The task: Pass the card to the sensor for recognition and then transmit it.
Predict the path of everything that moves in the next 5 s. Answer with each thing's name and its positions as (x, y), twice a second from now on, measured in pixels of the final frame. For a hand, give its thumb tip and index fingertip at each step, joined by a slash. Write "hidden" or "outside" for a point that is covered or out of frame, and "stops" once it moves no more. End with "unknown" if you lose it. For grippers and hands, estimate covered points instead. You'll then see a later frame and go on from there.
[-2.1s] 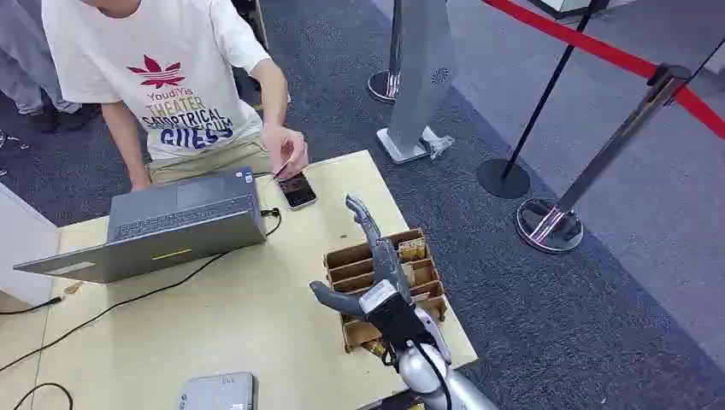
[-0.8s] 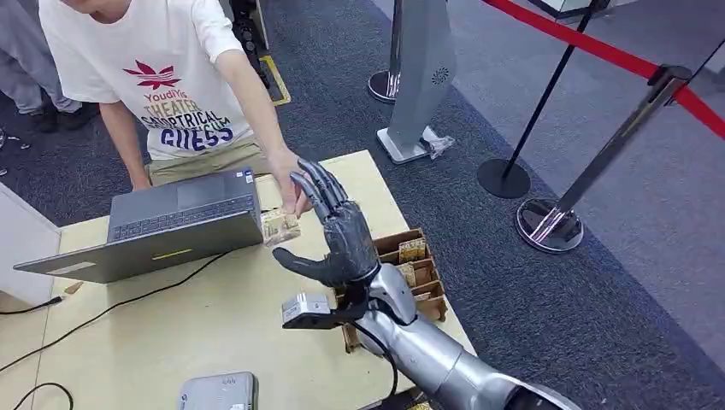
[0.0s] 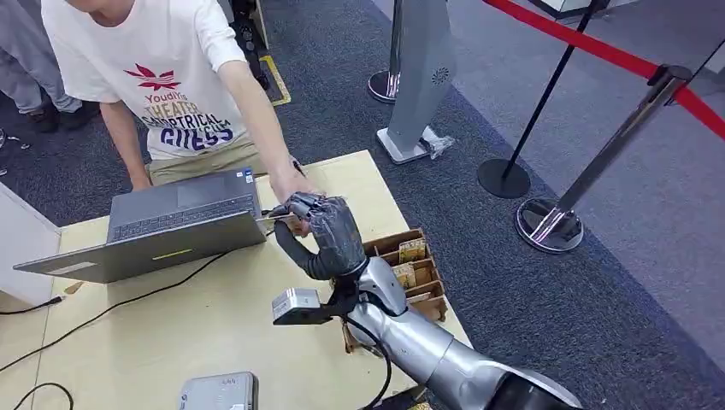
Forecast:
yellow patterned card: (279, 220) (275, 223) (241, 271) (215, 362) (231, 367) (238, 353) (237, 360) (237, 370) (236, 377) stops
five-fingered robot hand: (279, 224)/(271, 213) (275, 222)/(271, 207) (241, 259)/(238, 239) (211, 351)/(205, 332) (225, 356)/(223, 336) (234, 344)/(233, 325) (232, 351)/(233, 332) (230, 360)/(232, 343) (228, 368)/(230, 352) (228, 374)/(229, 357) (228, 374)/(228, 358)
human hand on the right: (289, 221)/(304, 232) (321, 191)/(333, 193) (306, 190)/(318, 190) (313, 182)/(323, 185) (319, 185)/(330, 187) stops

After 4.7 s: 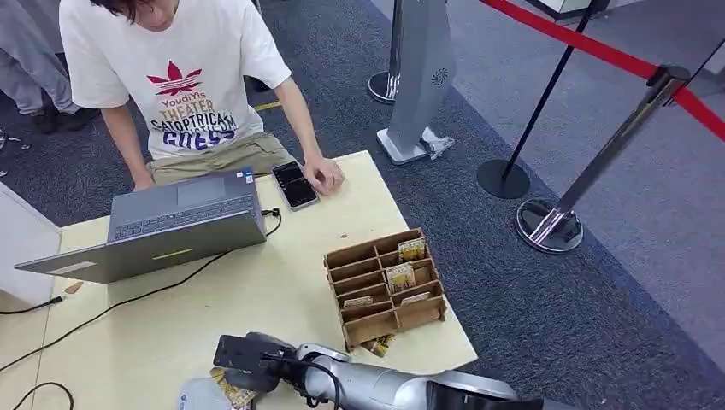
yellow patterned card: (236, 384) (236, 381) (232, 371) (222, 325) (247, 239) (272, 152) (295, 128) (317, 144) (338, 161) (345, 172) (343, 179)
five-fingered robot hand: (228, 376)/(229, 359) (228, 373)/(228, 357) (224, 363)/(225, 347) (216, 318)/(219, 301) (244, 232)/(247, 214) (272, 145)/(275, 128) (276, 131)/(286, 100) (264, 165)/(284, 111) (253, 198)/(283, 122) (284, 220)/(305, 157) (343, 233)/(344, 207)
human hand on the right: (317, 188)/(326, 189) (317, 188)/(326, 190) (317, 188)/(326, 190) (313, 183)/(322, 186) (290, 155)/(300, 171) (267, 128)/(278, 156) (276, 125)/(286, 151) (305, 138)/(314, 154) (334, 151)/(342, 156) (343, 164)/(351, 166) (339, 177)/(347, 179)
human hand on the left: (153, 190)/(145, 198) (154, 191)/(146, 199) (154, 191)/(146, 199) (154, 191)/(146, 199) (153, 191)/(145, 199) (152, 191)/(144, 199) (152, 191)/(144, 199) (151, 191)/(144, 199) (151, 191)/(144, 199) (167, 181)/(162, 193) (195, 164)/(191, 181)

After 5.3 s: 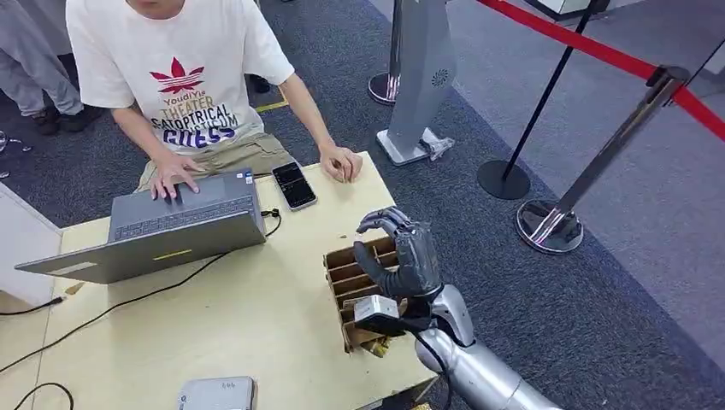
five-fingered robot hand: (358, 246)/(358, 229) (363, 282)/(363, 239) (363, 304)/(357, 258) (363, 316)/(349, 273) (357, 316)/(341, 275) (362, 314)/(346, 276) (369, 313)/(356, 277) (374, 311)/(361, 280) (375, 311)/(363, 281) (380, 307)/(370, 280) (389, 304)/(379, 276)
human hand on the left: (201, 169)/(196, 190) (176, 163)/(171, 181) (160, 168)/(154, 181) (158, 183)/(150, 192) stops

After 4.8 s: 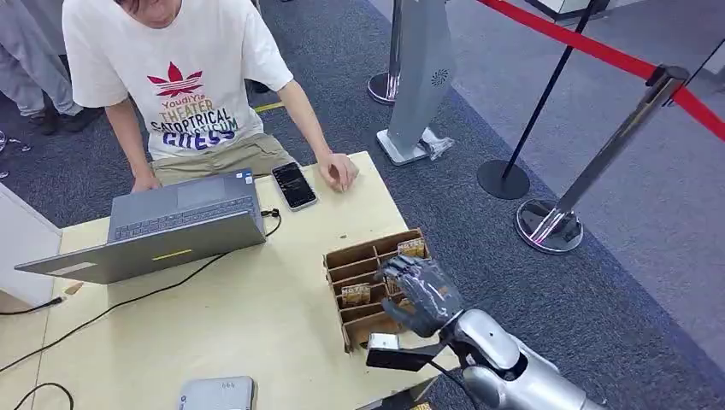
yellow patterned card: (339, 178) (342, 183) (346, 189) (347, 191) (347, 191) (343, 191) (338, 190) (333, 187) (332, 186) (336, 189) (340, 190)
yellow printed hotel card: hidden hidden (417, 301) (417, 301) (417, 301) (417, 301) (417, 301) (417, 298) (411, 284) (391, 251) (349, 209)
wooden card organizer: (385, 290) (385, 290) (385, 290) (385, 290) (385, 290) (385, 290) (385, 290) (385, 288) (382, 282) (375, 271) (376, 271)
five-fingered robot hand: (385, 304)/(376, 276) (394, 304)/(383, 276) (403, 305)/(390, 276) (410, 307)/(398, 276) (416, 309)/(406, 277) (419, 306)/(411, 281) (421, 305)/(412, 280) (423, 300)/(416, 283) (421, 284)/(415, 271) (406, 251)/(399, 236) (366, 208)/(360, 194)
human hand on the right: (334, 185)/(344, 187) (336, 188)/(350, 189) (338, 191)/(356, 191) (340, 193)/(354, 193) (339, 193)/(352, 193) (330, 191)/(353, 190) (328, 190)/(348, 192) (323, 189)/(342, 190) (324, 188)/(340, 191) (325, 185)/(339, 190) (304, 162)/(325, 170)

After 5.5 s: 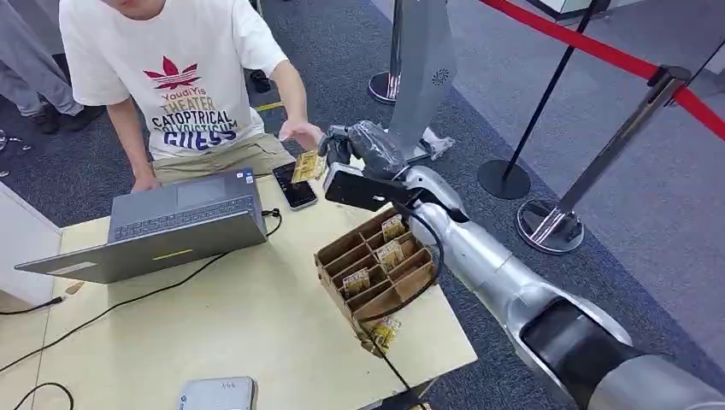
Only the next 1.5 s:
yellow printed hotel card: (308, 167) (316, 169) (325, 171) (333, 173)
five-fingered robot hand: (326, 165)/(321, 152) (312, 199)/(313, 161) (297, 232)/(305, 171) (282, 265)/(297, 180)
human hand on the right: (283, 139)/(312, 149) (299, 151)/(320, 158) (314, 162)/(329, 167) (330, 173)/(338, 176)

